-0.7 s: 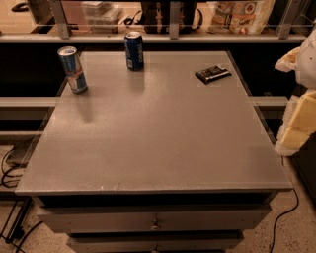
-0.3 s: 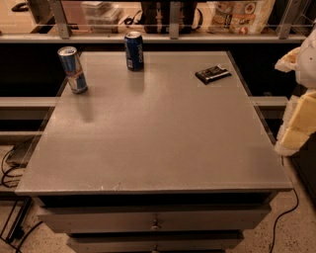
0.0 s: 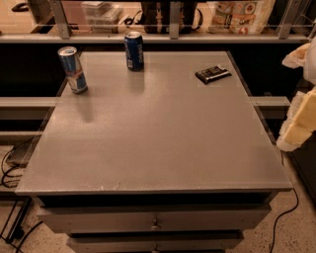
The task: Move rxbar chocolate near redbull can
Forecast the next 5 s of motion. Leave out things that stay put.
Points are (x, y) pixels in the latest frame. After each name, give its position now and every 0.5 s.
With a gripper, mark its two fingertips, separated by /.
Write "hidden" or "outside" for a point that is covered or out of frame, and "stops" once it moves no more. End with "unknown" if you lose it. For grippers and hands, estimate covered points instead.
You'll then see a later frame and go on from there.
robot gripper: (284, 147)/(282, 134) (263, 131)/(263, 120) (237, 117)/(238, 106) (224, 110)/(227, 100) (213, 102)/(216, 93) (202, 93)/(206, 85) (197, 85)/(200, 78) (194, 81)/(198, 74) (194, 80)/(197, 73) (195, 80)/(198, 74) (197, 77)/(197, 74)

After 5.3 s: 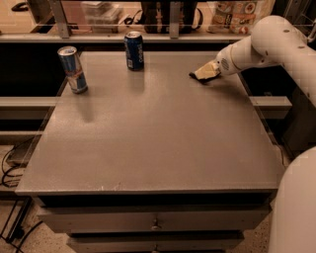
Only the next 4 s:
black rxbar chocolate bar: (205, 75) (193, 75) (171, 71) (157, 69) (140, 70) (121, 73) (103, 77) (98, 84) (93, 92)
robot gripper: (195, 77)/(196, 73) (186, 74)/(186, 71) (168, 67)/(169, 64) (155, 64)/(156, 61) (138, 65)/(139, 62) (119, 68)/(120, 64) (100, 71)/(102, 67) (92, 76)/(97, 66) (84, 81)/(92, 65)

